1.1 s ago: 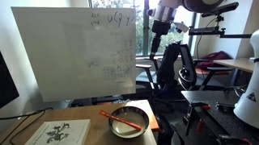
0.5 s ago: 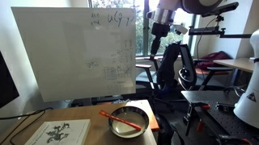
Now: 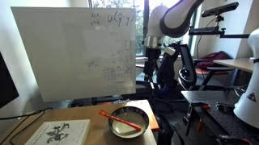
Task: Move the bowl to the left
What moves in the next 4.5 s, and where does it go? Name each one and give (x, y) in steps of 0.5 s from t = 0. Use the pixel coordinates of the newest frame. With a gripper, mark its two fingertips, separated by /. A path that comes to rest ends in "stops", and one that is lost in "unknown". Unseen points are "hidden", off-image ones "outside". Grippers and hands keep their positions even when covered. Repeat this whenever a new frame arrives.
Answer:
bowl with dark patterned rim: (129, 122) (129, 122) (129, 122) (128, 122) (127, 123) (129, 129) (135, 137) (143, 143) (143, 143) (136, 143)
orange plastic utensil: (120, 120) (120, 120) (120, 120) (120, 121) (119, 121) (118, 130) hidden hidden hidden hidden
gripper: (150, 76)/(146, 80) (142, 94)/(136, 97) (141, 104)/(134, 108) (137, 110)/(134, 112) (135, 113)/(135, 113) (132, 114)/(132, 114) (130, 127)/(131, 128) (135, 139)/(136, 139) (135, 142)/(136, 143) (129, 141)/(130, 142)

